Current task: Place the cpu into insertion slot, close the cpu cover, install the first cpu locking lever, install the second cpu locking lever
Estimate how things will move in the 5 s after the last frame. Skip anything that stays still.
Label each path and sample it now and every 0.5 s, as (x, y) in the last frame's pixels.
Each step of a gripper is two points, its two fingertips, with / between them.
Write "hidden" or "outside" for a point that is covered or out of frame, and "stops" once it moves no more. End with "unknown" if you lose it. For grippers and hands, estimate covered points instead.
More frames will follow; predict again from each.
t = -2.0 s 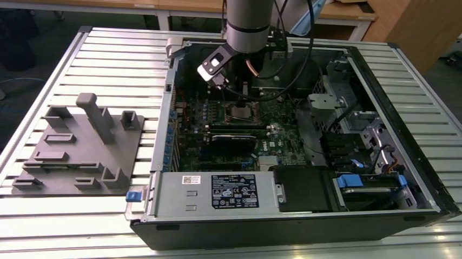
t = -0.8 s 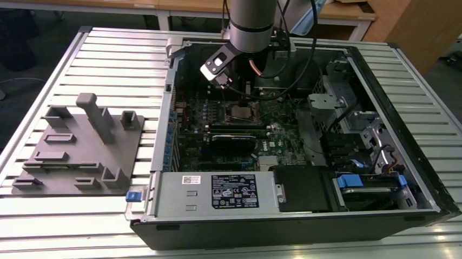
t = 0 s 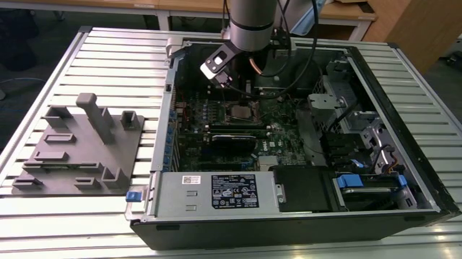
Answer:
gripper: (243, 106)/(243, 106) (243, 104)/(243, 104) (244, 102)/(244, 102) (244, 100)/(244, 100) (244, 99)/(244, 99) (245, 97)/(245, 97) (245, 97)/(245, 97) (245, 97)/(245, 97) (246, 97)/(246, 97) (250, 97)/(250, 97) (253, 97)/(253, 97)

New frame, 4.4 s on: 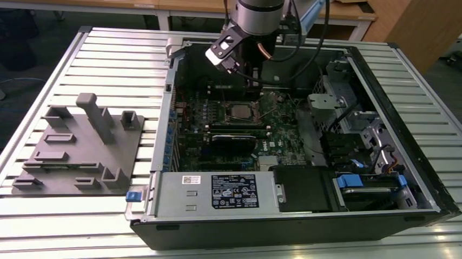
gripper: (249, 97)/(249, 97) (252, 97)/(252, 97) (254, 97)/(254, 97) (254, 96)/(254, 96) (254, 96)/(254, 95) (254, 95)/(254, 95) (256, 95)/(256, 95) (258, 95)/(258, 95) (259, 95)/(259, 95) (260, 95)/(260, 95) (263, 95)/(263, 95)

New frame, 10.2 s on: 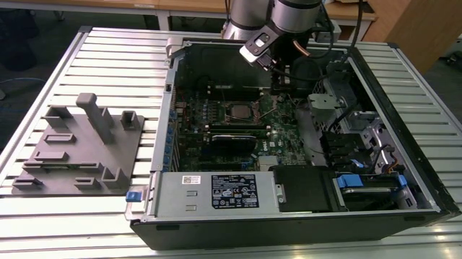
gripper: (274, 95)/(274, 95) (278, 95)/(278, 95) (281, 95)/(281, 95) (284, 96)/(284, 95) (285, 96)/(285, 96) (283, 96)/(283, 96) (283, 96)/(283, 96) (283, 97)/(283, 97) (283, 98)/(283, 98) (283, 101)/(283, 100) (283, 102)/(283, 102)

